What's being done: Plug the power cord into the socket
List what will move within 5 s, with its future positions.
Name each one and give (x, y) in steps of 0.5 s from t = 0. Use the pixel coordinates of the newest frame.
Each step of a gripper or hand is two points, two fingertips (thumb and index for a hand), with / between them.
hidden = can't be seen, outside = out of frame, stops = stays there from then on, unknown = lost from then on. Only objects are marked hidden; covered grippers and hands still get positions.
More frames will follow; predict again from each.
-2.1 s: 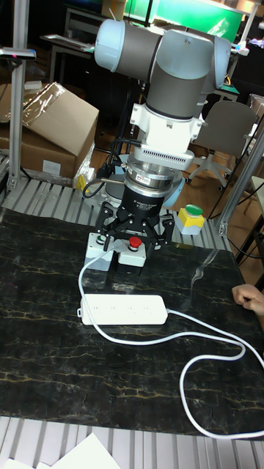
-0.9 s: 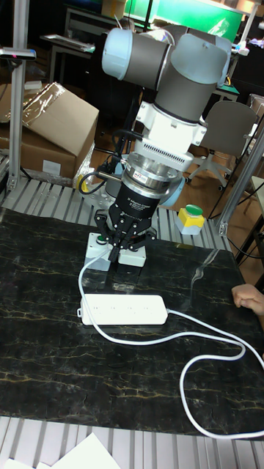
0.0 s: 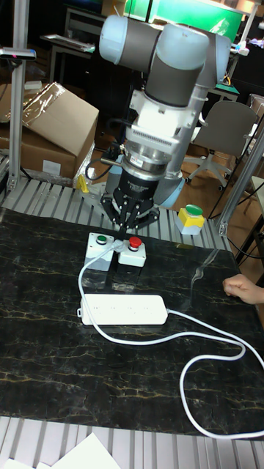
black two-finger gripper: (120, 240)/(123, 241) (116, 233)/(119, 234) (108, 228)/(111, 229) (103, 227)/(107, 228) (107, 228)/(112, 230) (113, 231)/(119, 232) (118, 234)/(126, 235) (116, 234)/(122, 236) (113, 235)/(118, 237) (111, 236)/(118, 238) (111, 236)/(126, 242)
human hand on the left: (227, 289)/(228, 294) (228, 289)/(228, 294) (229, 289)/(229, 294) (229, 288)/(229, 293) (229, 288)/(229, 293) (229, 288)/(229, 293) (229, 288)/(229, 293) (210, 288)/(211, 292) (192, 288)/(193, 291) (177, 287)/(179, 290) (178, 286)/(180, 290)

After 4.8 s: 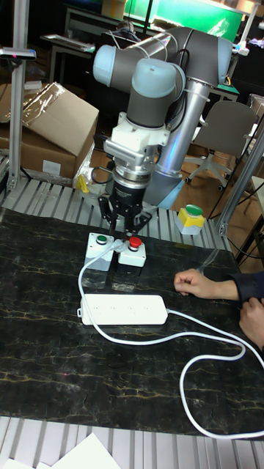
white power cord plug: (118, 246) (118, 246) (118, 246) (118, 246) (118, 246) (118, 246) (118, 245) (118, 244) (118, 242) (110, 240) (103, 246)
black two-finger gripper: (111, 235)/(125, 241) (112, 237)/(127, 243) (113, 239)/(128, 245) (110, 240)/(126, 247) (109, 241)/(124, 249) (108, 242)/(123, 250) (109, 243)/(122, 251) (110, 243)/(122, 251) (113, 241)/(122, 249) (104, 241)/(114, 246) (96, 249)/(107, 252)
human hand on the left: (176, 287)/(178, 290) (181, 285)/(182, 289) (185, 282)/(186, 287) (185, 280)/(186, 287) (185, 279)/(186, 287) (185, 279)/(186, 286) (185, 279)/(186, 286) (185, 279)/(186, 286) (185, 279)/(186, 286) (183, 284)/(180, 287) (175, 299)/(162, 289)

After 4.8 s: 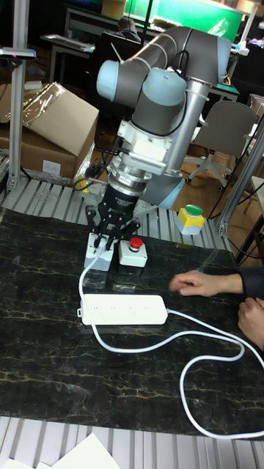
white power cord plug: (103, 244) (103, 248) (105, 252) (106, 254) (108, 260) (116, 284) (116, 296) (111, 298) (106, 298) (101, 297) (104, 296)
white power strip: (123, 309) (121, 309) (125, 315) (118, 320) (104, 322) (96, 323) (74, 311) (65, 303) (72, 304) (78, 306) (75, 306)
black two-finger gripper: (96, 247)/(107, 250) (96, 253)/(107, 255) (98, 256)/(110, 257) (100, 258)/(112, 259) (101, 264)/(113, 264) (109, 287)/(121, 286) (110, 299)/(122, 297) (105, 301)/(117, 299) (99, 302)/(111, 299) (95, 302)/(107, 299) (97, 301)/(109, 299)
human hand on the left: (181, 292)/(170, 289) (165, 309)/(148, 290) (168, 320)/(144, 295) (164, 324)/(142, 300) (149, 323)/(135, 302) (144, 321)/(135, 304) (125, 312)/(126, 300) (121, 308)/(123, 298) (136, 310)/(130, 300) (147, 311)/(135, 302) (145, 312)/(132, 302)

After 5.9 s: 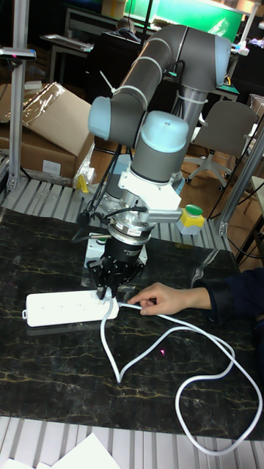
white power cord plug: (107, 294) (106, 296) (106, 297) (108, 295) (108, 296) (106, 297) (105, 298) (105, 299) (104, 300) (103, 302) (101, 304)
white power strip: (72, 308) (72, 308) (72, 308) (72, 308) (72, 308) (72, 308) (72, 308) (71, 308) (71, 308) (70, 311) (68, 314)
black two-finger gripper: (101, 299)/(113, 298) (100, 301)/(112, 299) (100, 302)/(111, 300) (102, 300)/(114, 298) (101, 301)/(113, 300) (100, 303)/(112, 301) (99, 304)/(111, 302) (99, 305)/(110, 303) (99, 306)/(110, 304) (98, 307)/(109, 305) (96, 309)/(107, 306)

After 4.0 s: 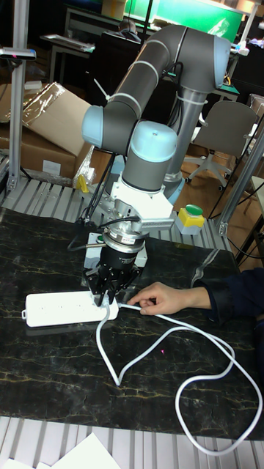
white power cord plug: (104, 300) (103, 302) (101, 304) (98, 306) (96, 308) stops
white power strip: (71, 308) (70, 311) (68, 314) (65, 317) (64, 318) stops
black two-finger gripper: (99, 306)/(110, 304) (98, 307)/(109, 305) (96, 309)/(107, 306) (92, 312)/(104, 308) (88, 315)/(103, 310) (84, 318)/(104, 310) (84, 316)/(107, 307) (86, 312)/(110, 306) (86, 311)/(109, 306) (86, 312)/(108, 307) (86, 312)/(107, 308)

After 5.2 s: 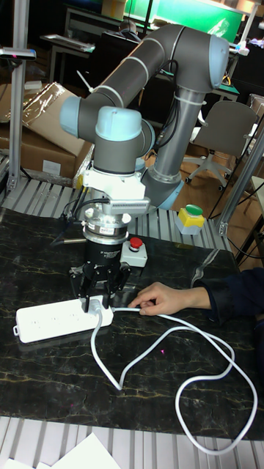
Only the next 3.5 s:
white power cord plug: (94, 307) (94, 307) (94, 307) (94, 307) (95, 308) (95, 310) (94, 311) (93, 313)
black two-finger gripper: (86, 312)/(107, 308) (86, 311)/(105, 308) (86, 311)/(104, 308) (86, 310)/(103, 308) (88, 313)/(102, 311) (87, 312)/(102, 309) (81, 308)/(102, 303) (75, 303)/(102, 296)

